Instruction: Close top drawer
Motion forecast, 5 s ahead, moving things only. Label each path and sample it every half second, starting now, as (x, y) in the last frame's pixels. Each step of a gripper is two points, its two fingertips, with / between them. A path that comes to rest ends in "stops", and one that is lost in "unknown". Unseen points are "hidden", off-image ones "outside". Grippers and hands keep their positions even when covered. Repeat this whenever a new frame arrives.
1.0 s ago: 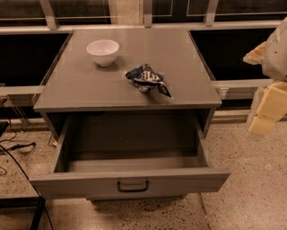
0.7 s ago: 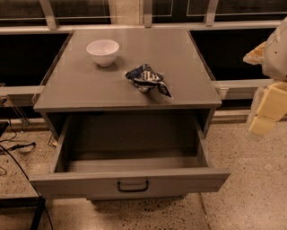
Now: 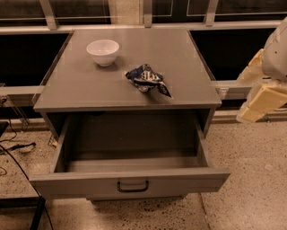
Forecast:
robot gripper: (238, 81)/(238, 119) (235, 95)/(235, 106) (230, 106)/(231, 110) (220, 128)/(221, 133) (218, 137)/(219, 142) (218, 144)/(219, 149) (212, 162)/(213, 168) (203, 175)/(203, 180) (191, 186)/(192, 190) (182, 196)/(182, 201) (177, 199)/(177, 204)

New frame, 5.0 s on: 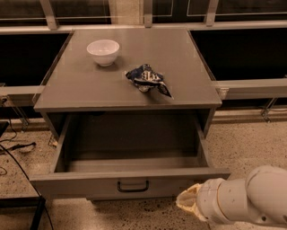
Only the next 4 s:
grey drawer with black handle: (130, 155) (130, 155) (130, 155) (130, 152) (130, 146) (130, 138) (130, 131) stops
robot gripper: (177, 199)/(177, 204) (174, 194)/(174, 199) (172, 188)/(172, 192) (170, 181)/(170, 185) (166, 170)/(165, 173) (159, 150)/(158, 153) (151, 130)/(150, 133) (154, 137)/(153, 140) (163, 155)/(162, 159)

